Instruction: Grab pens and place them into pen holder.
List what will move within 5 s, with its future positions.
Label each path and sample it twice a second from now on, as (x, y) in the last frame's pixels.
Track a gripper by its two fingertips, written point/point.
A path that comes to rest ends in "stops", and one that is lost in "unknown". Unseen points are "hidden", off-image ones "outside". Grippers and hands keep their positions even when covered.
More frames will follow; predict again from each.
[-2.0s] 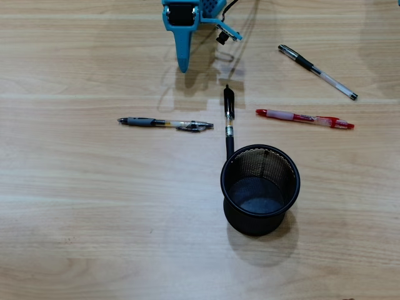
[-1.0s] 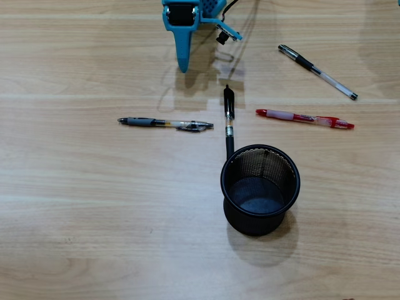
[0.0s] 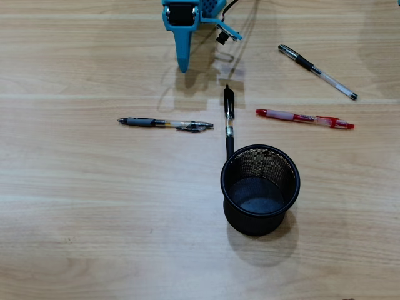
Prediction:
grey-grip click pen: (166, 124) (166, 124) (166, 124) (166, 124) (166, 124) (166, 124) (166, 123) (166, 122) (166, 118) (174, 98) (214, 77)
blue robot gripper: (184, 72)/(184, 69) (184, 71)/(185, 68) (179, 71)/(180, 68) (180, 76)/(183, 74) (177, 101)/(181, 95) (162, 130)/(169, 112) (164, 137)/(169, 119) (167, 129)/(169, 121) (167, 126)/(170, 117) (173, 106)/(181, 98) (208, 83)/(220, 76)

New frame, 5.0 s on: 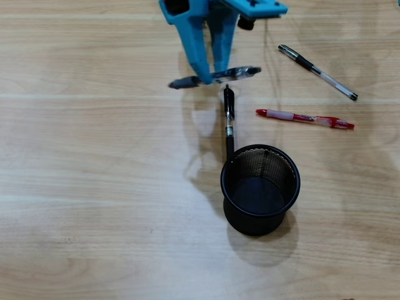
grey-grip click pen: (214, 77) (267, 101) (283, 149) (277, 179) (268, 198) (266, 195) stops
blue robot gripper: (208, 83)/(220, 76) (259, 109)/(274, 104) (276, 157)/(291, 151) (269, 181)/(286, 176) (253, 178)/(280, 169) (251, 139)/(268, 134) (241, 71)/(246, 72) (235, 84)/(244, 83) (224, 100)/(243, 97) (214, 108)/(240, 105) (213, 115)/(240, 112)

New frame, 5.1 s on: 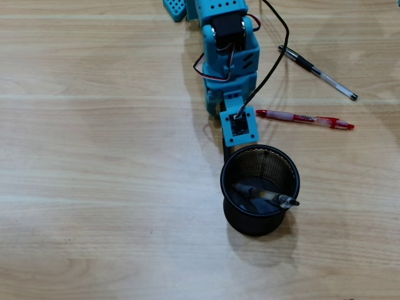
grey-grip click pen: (266, 195) (266, 195) (266, 195) (266, 195) (266, 195) (266, 195) (266, 195) (267, 193) (270, 186) stops
black click pen: (226, 130) (236, 129) (235, 127) (230, 102) (241, 90) (270, 108) (286, 150) (269, 180) (266, 196) stops
blue robot gripper: (213, 116)/(240, 114) (228, 122)/(241, 119) (227, 122)/(239, 119) (222, 99)/(235, 97) (231, 92)/(246, 89) (258, 116)/(274, 111) (274, 160)/(291, 153) (255, 183)/(272, 177) (248, 169)/(270, 164) (271, 98)/(276, 98) (301, 80)/(306, 78)

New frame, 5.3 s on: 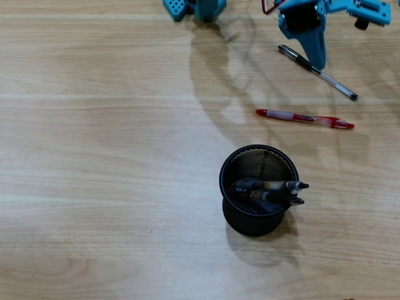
red pen: (305, 119) (305, 119) (305, 119) (305, 119) (302, 106) (316, 96) (285, 40) (281, 86) (277, 133) (266, 182) (261, 203)
blue robot gripper: (320, 69)/(323, 66) (302, 100)/(309, 73) (292, 118)/(301, 89) (308, 133)/(312, 103) (306, 114)/(309, 104) (317, 104)/(320, 94) (281, 47)/(291, 39) (275, 94)/(287, 87) (268, 141)/(284, 136) (250, 164)/(275, 156) (264, 153)/(281, 149)

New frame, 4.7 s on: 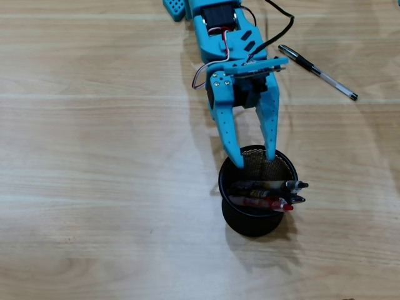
blue robot gripper: (241, 167)/(271, 159) (279, 144)/(288, 143) (283, 79)/(289, 78) (315, 38)/(319, 36) (332, 37)/(336, 34) (328, 45)/(331, 42) (321, 52)/(329, 46) (306, 81)/(327, 60) (308, 86)/(325, 68) (315, 82)/(323, 71) (317, 78)/(322, 71)

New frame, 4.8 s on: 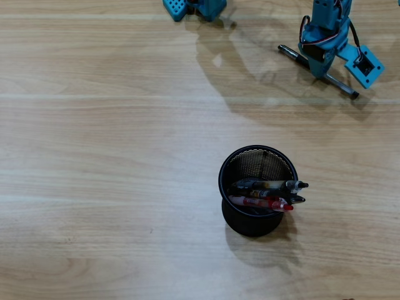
clear capped pen with black grip: (319, 71) (317, 71) (305, 50) (280, 54) (266, 74) (267, 96) (265, 130) (261, 172) (259, 198) (258, 207) (258, 207)
blue robot gripper: (318, 78)/(323, 71) (316, 78)/(321, 71) (303, 58)/(310, 51) (275, 59)/(285, 54) (260, 80)/(272, 76) (259, 104)/(273, 100) (253, 130)/(271, 125) (243, 158)/(268, 150) (244, 158)/(267, 153) (247, 133)/(259, 131) (231, 89)/(237, 88)

